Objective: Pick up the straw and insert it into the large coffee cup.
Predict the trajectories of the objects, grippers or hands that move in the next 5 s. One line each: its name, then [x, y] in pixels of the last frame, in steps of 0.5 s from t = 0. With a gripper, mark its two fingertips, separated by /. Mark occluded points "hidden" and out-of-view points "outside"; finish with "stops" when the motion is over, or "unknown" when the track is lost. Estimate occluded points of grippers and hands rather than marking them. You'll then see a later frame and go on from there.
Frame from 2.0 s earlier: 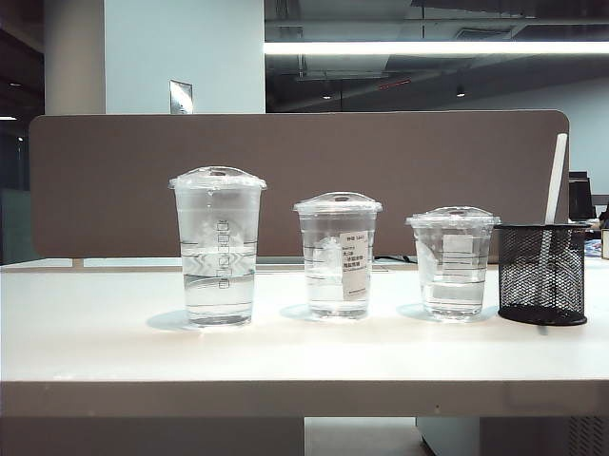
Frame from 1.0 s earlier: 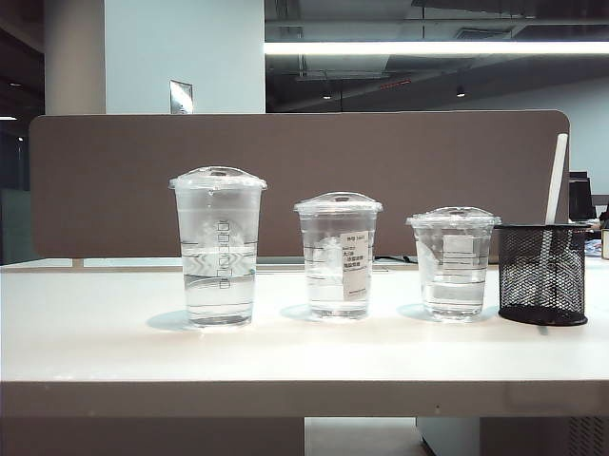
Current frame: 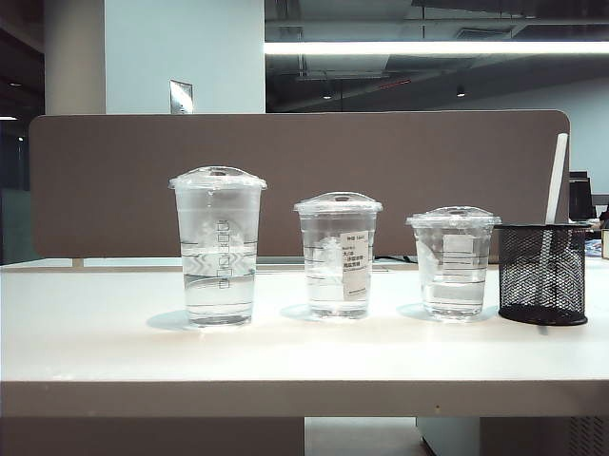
white straw: [550, 221] [550, 221] [550, 221] [550, 221] [550, 221] [545, 212] [516, 162] [387, 4] [266, 11] [235, 53] [226, 67]
black mesh pen holder: [542, 275] [542, 275] [542, 275] [542, 275] [542, 275] [538, 274] [514, 269] stops
robot's right gripper: outside outside outside [588, 134]/outside [550, 186]/[589, 184] [526, 178]/[542, 177] [518, 99]/[521, 99] outside outside outside outside

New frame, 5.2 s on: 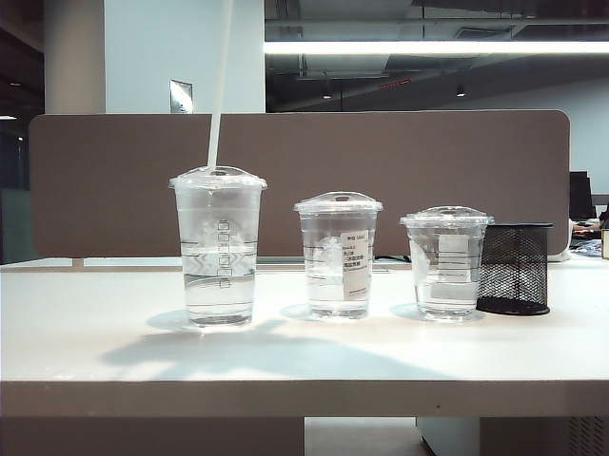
white straw: [222, 73] [225, 75] [226, 97] [214, 167] [219, 217] stops
robot's right gripper: outside outside [198, 19]/[201, 20] [163, 76]/[214, 84] outside outside outside [590, 9]/[592, 10] [558, 178]/[559, 178] [562, 207]/[564, 207] [595, 210]/[597, 210]

